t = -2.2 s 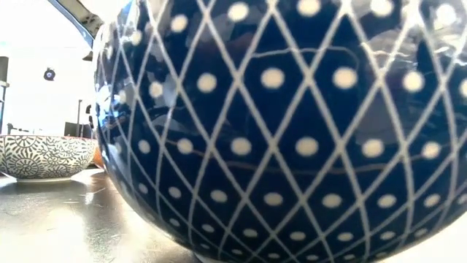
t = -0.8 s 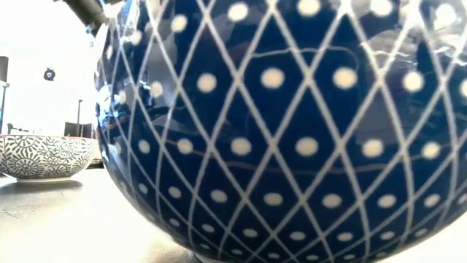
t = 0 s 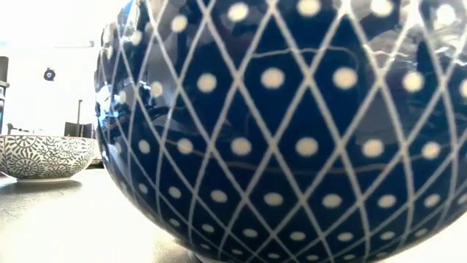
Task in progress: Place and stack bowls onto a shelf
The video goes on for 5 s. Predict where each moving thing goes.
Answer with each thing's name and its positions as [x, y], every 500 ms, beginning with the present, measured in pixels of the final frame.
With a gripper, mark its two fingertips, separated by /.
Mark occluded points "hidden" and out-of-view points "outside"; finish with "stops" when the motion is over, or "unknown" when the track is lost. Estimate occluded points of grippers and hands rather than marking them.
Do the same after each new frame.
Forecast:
left gripper: outside outside outside outside outside outside outside outside [102, 41]/[135, 47] [75, 83]/[108, 88] [51, 138]/[73, 142]

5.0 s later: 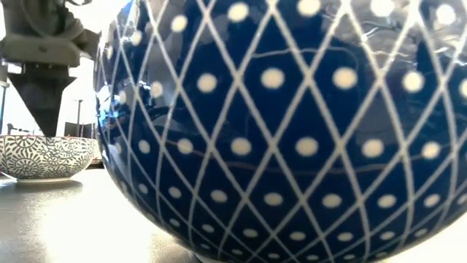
black-and-white swirl bowl: [46, 158] [45, 158] [45, 156] [120, 72] hidden hidden hidden hidden hidden hidden hidden
left gripper: [51, 138]/[73, 142] [35, 167]/[47, 162] [39, 164]/[47, 159] [111, 69]/[119, 67] outside outside outside outside outside outside outside

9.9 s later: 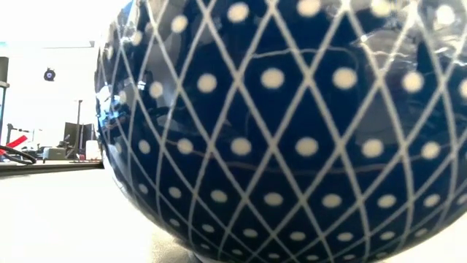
blue diamond-patterned bowl: [292, 121] [292, 121] [292, 121] [292, 121] [285, 121] [252, 121] [237, 121] [233, 89] [215, 6] [203, 1] [208, 35]

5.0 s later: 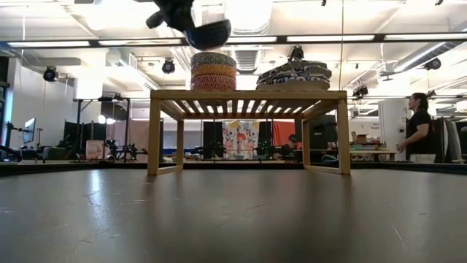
blue diamond-patterned bowl: [208, 35] [215, 53] [213, 56] stops
left gripper: [190, 39]/[195, 36] [198, 56]/[203, 53] [196, 58]/[203, 55] [193, 60]/[203, 56] outside outside outside outside [155, 50]/[159, 40] [149, 83]/[151, 73] [142, 102]/[145, 93]
right gripper: outside [360, 42]/[355, 38] [365, 50]/[360, 46] [370, 58]/[365, 53] [366, 55]/[362, 47] [362, 53]/[359, 40] [360, 58]/[358, 45] [361, 75]/[359, 66] [362, 93]/[360, 88] [358, 97]/[356, 92] [358, 97]/[356, 92]

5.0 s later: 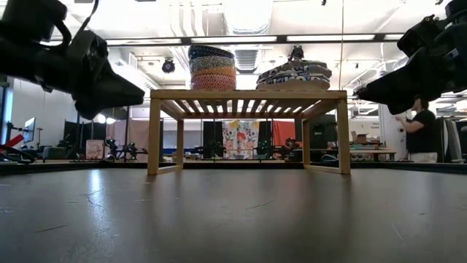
left gripper: [142, 102]/[145, 93] [137, 92]/[139, 83] [132, 82]/[134, 73] [126, 72]/[128, 63] [121, 70]/[121, 61] stops
right gripper: [358, 97]/[356, 92] [358, 97]/[356, 92] [358, 97]/[356, 92] [358, 97]/[356, 92] [358, 97]/[356, 92] [359, 93]/[358, 88] [360, 89]/[359, 84] [374, 42]/[373, 37] [377, 23]/[376, 18] [374, 26]/[374, 21] [374, 27]/[374, 22]

